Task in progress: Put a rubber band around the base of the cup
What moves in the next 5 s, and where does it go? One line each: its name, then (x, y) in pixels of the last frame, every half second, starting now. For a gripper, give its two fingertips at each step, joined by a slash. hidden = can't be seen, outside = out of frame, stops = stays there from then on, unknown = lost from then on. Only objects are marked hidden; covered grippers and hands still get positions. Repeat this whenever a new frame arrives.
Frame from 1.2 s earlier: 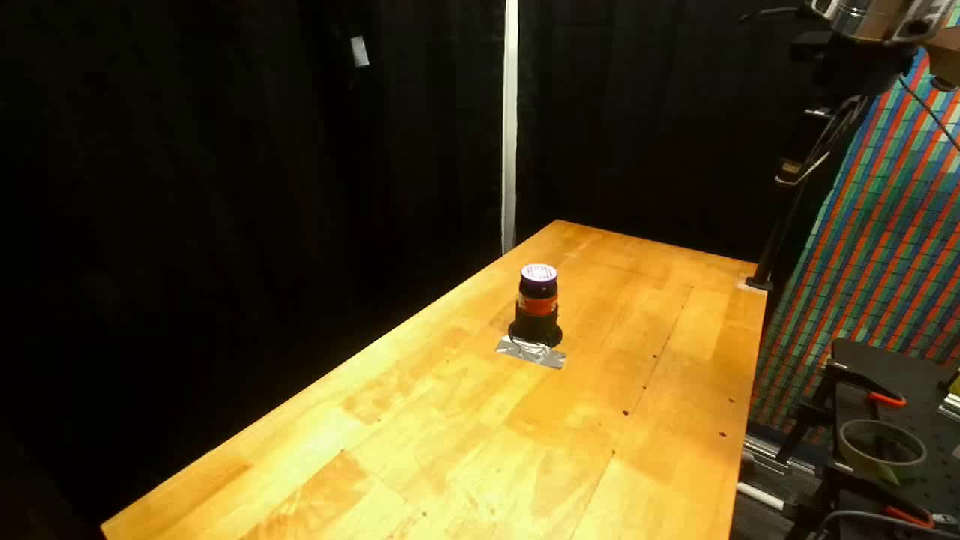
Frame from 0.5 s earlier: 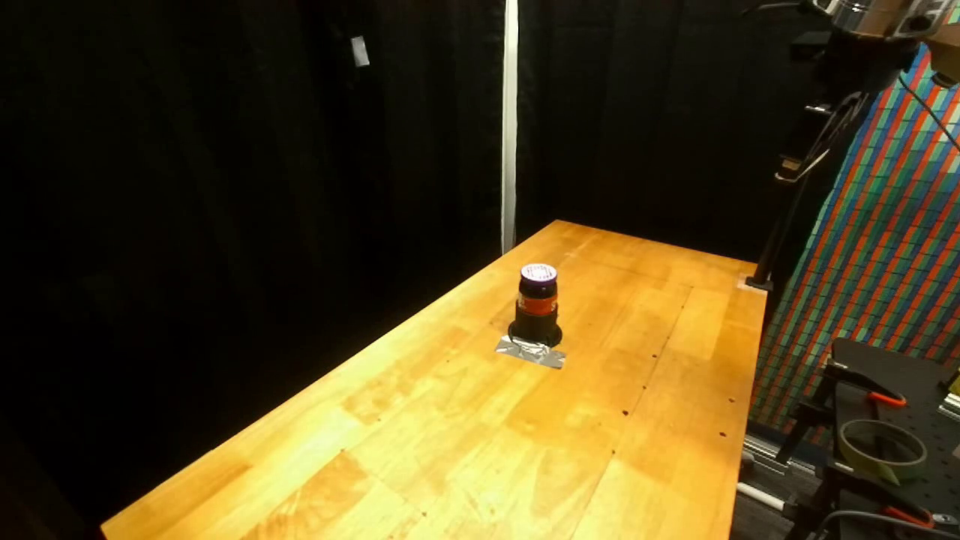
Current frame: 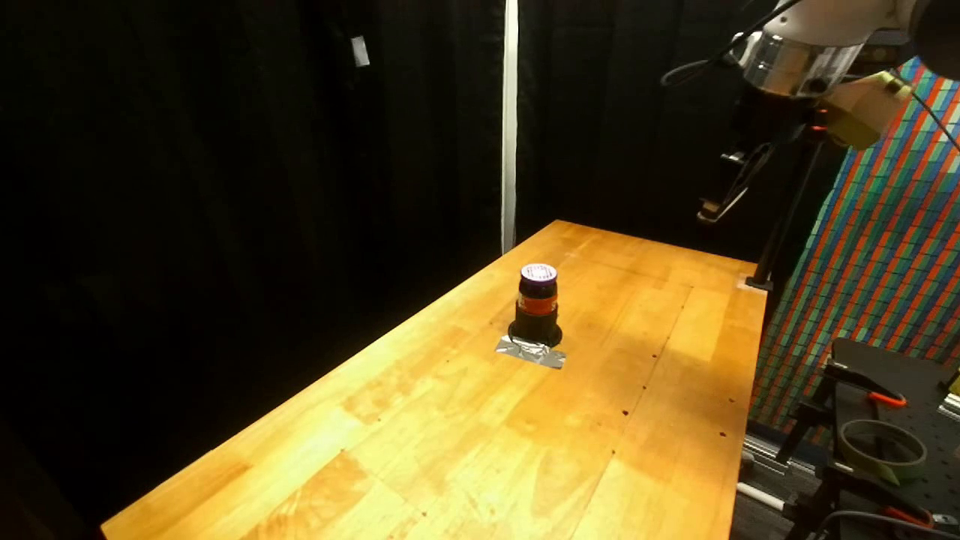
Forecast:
rubber band: (722, 210) (624, 254) (587, 260) (554, 263) (526, 267) (534, 272) (541, 270) (547, 280) (544, 288) (541, 292) (538, 297)
gripper: (734, 190)/(707, 218) (640, 243)/(611, 268) (564, 264)/(531, 286) (542, 254)/(510, 274) (542, 262)/(511, 281) (551, 269)/(523, 288) (556, 265)/(529, 284) (568, 271)/(542, 292) (572, 281)/(550, 300) (569, 294)/(560, 300) (564, 282)/(563, 283)

